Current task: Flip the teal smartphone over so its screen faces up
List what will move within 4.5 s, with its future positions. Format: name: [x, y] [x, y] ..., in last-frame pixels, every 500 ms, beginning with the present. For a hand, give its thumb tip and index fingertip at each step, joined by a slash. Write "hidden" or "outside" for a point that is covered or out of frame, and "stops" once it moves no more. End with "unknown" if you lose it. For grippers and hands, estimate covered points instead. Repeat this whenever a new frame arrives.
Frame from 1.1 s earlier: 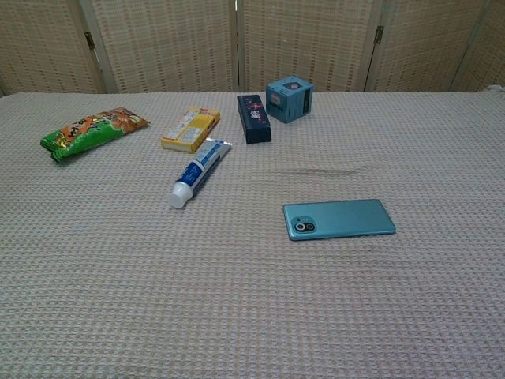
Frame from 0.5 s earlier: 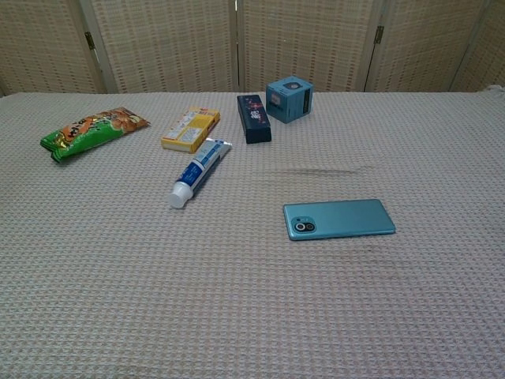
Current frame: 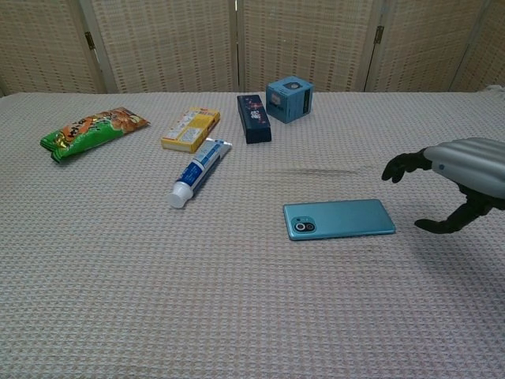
teal smartphone: [339, 220] [339, 220] [339, 220] [336, 218] [336, 218] [333, 215] [333, 203] [327, 192] [320, 192] [320, 192]
grey robot hand: [415, 223]/[383, 178] [376, 230]/[349, 192] [363, 236]/[338, 201] [359, 235]/[336, 205] [357, 236]/[335, 205] [357, 228]/[336, 205] [359, 205]/[336, 193] [354, 178]/[330, 167] [399, 155]/[372, 123] [477, 133]/[443, 88]

